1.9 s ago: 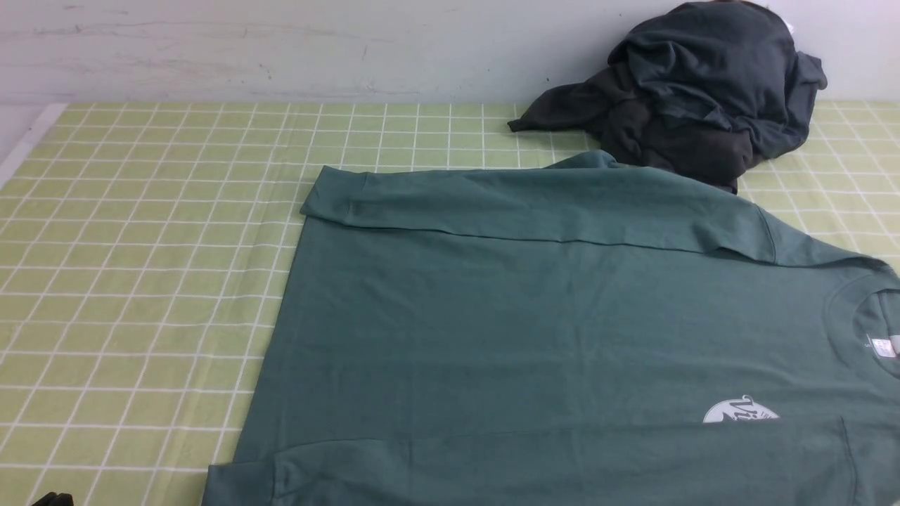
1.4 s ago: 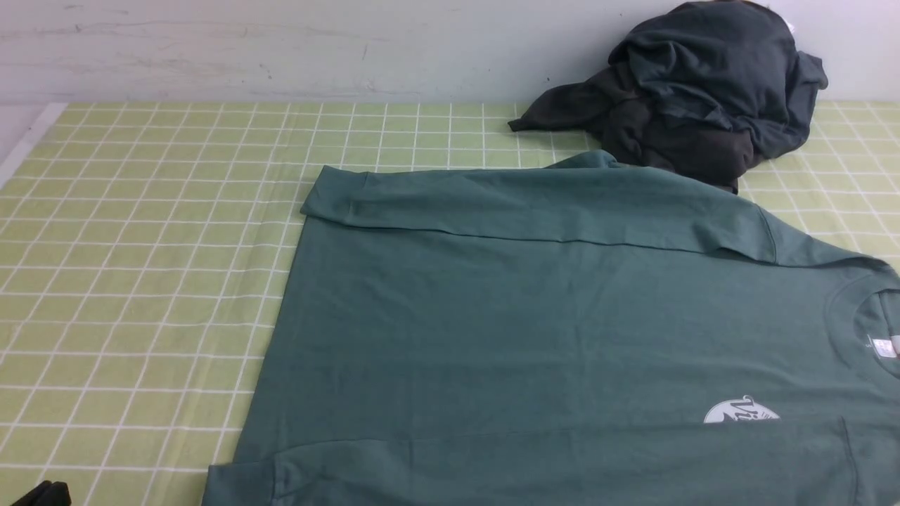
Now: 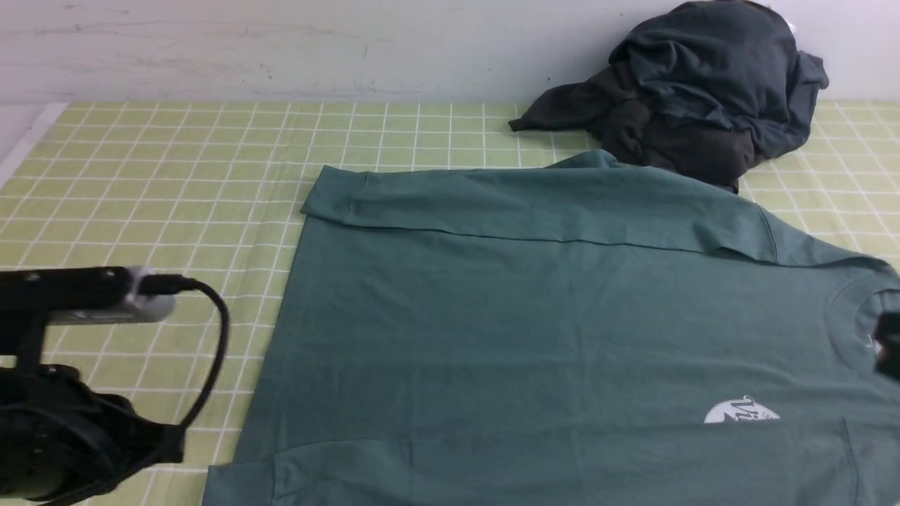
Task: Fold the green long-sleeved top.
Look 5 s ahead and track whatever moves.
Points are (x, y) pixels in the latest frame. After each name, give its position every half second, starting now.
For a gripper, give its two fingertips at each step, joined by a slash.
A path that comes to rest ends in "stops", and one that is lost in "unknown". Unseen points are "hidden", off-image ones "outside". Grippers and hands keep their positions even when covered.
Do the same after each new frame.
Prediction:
robot's left gripper: (138, 440)/(141, 440) (188, 484)/(228, 483) (222, 474)/(223, 474) (211, 482)/(224, 482) (237, 464)/(240, 465) (263, 209)/(264, 209) (293, 214)/(300, 214) (297, 202)/(329, 203) (319, 204)/(321, 204) (307, 231)/(309, 231) (272, 364)/(275, 364)
robot's right gripper: (899, 328)/outside (739, 429)/(740, 429) (737, 430)/(738, 430) (737, 426)/(738, 425) (737, 422)/(737, 422) (737, 422)/(737, 422) (736, 411)/(737, 410) (742, 397)/(742, 396) (742, 396)/(743, 396) (750, 397)/(751, 397) (766, 386)/(767, 385)

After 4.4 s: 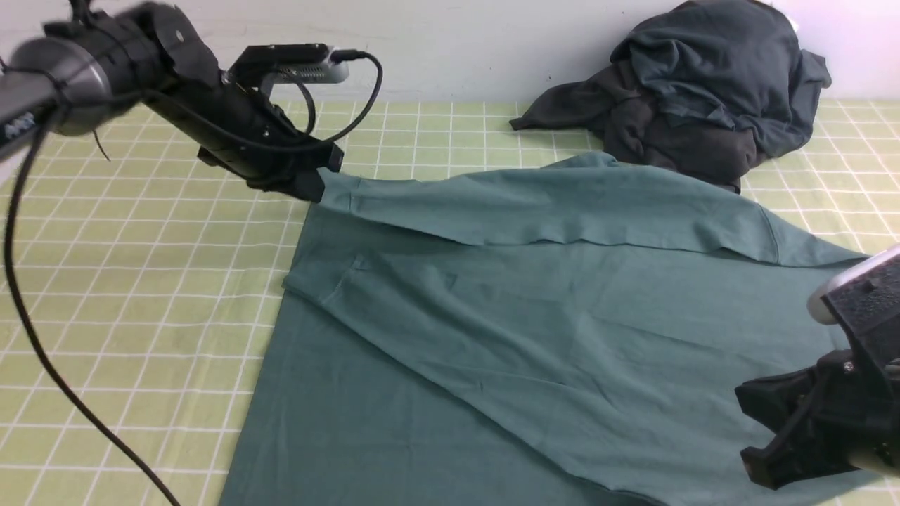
green long-sleeved top: (571, 351) (565, 360) (565, 360) (565, 360) (565, 360) (565, 360) (565, 360) (565, 360) (570, 358) (577, 344) (565, 293)
robot's left gripper: (317, 192)/(319, 192) (273, 339)/(275, 339) (221, 402)/(240, 408) outside outside outside outside outside outside (275, 397)/(276, 398) (258, 221)/(259, 221)
robot's right gripper: (749, 397)/(750, 397) (764, 389)/(765, 388) (759, 393)/(760, 393) (731, 424)/(732, 424) (704, 455)/(705, 455) (724, 356)/(725, 355) outside/(776, 485) outside/(830, 469) outside/(842, 487) (834, 480)/(834, 479) (814, 300)/(815, 299)

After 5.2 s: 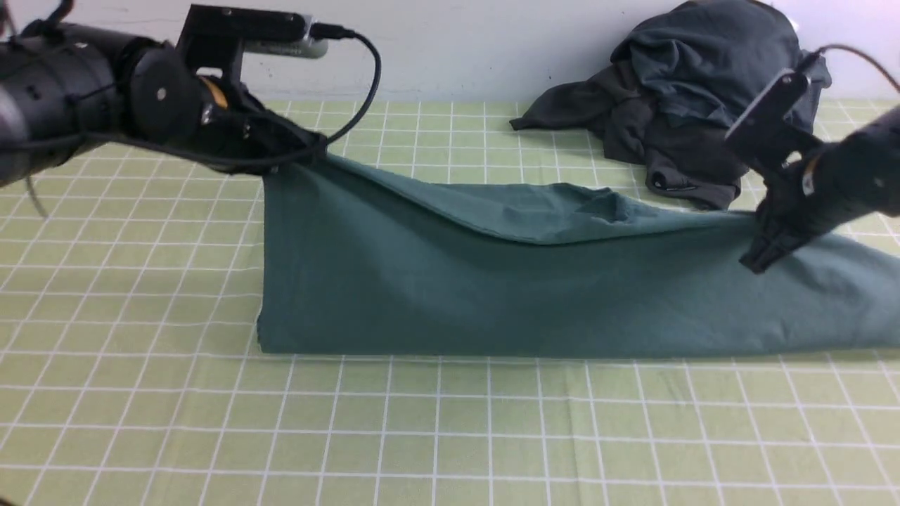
green long-sleeved top: (560, 273) (568, 260) (568, 261) (568, 261) (558, 260) (508, 251) (475, 248) (468, 255) stops
robot's left gripper: (280, 150)/(281, 151) (283, 145)/(297, 146) (191, 107)/(226, 114) outside outside (35, 401)/(35, 401) (46, 412)/(46, 412) (34, 404)/(34, 404) outside outside outside
robot's right gripper: (773, 224)/(773, 223) (746, 209)/(753, 203) (825, 192)/(848, 182) (893, 298)/outside (891, 304)/(897, 305) (716, 70)/(720, 71) (343, 190)/(357, 187) (341, 235)/(359, 230) outside outside outside

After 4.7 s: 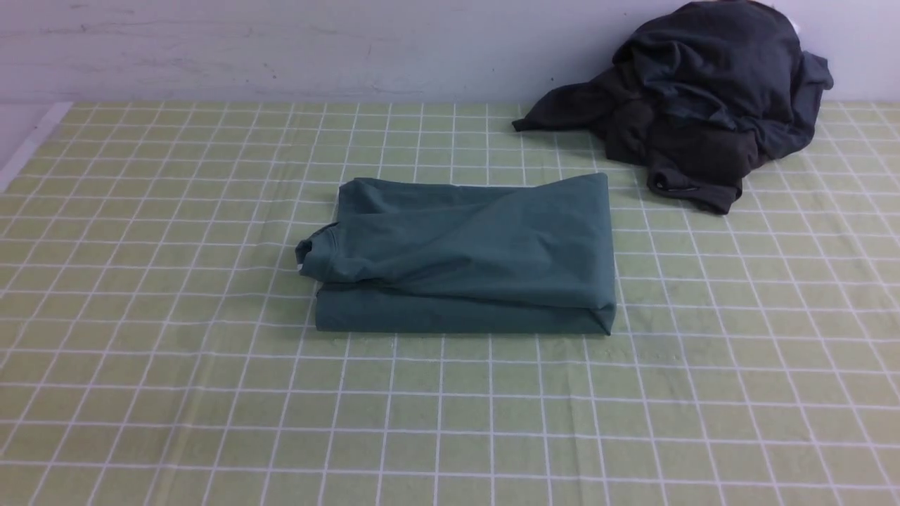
robot's left gripper: outside outside outside outside outside outside outside outside (10, 452)/(10, 452) outside outside

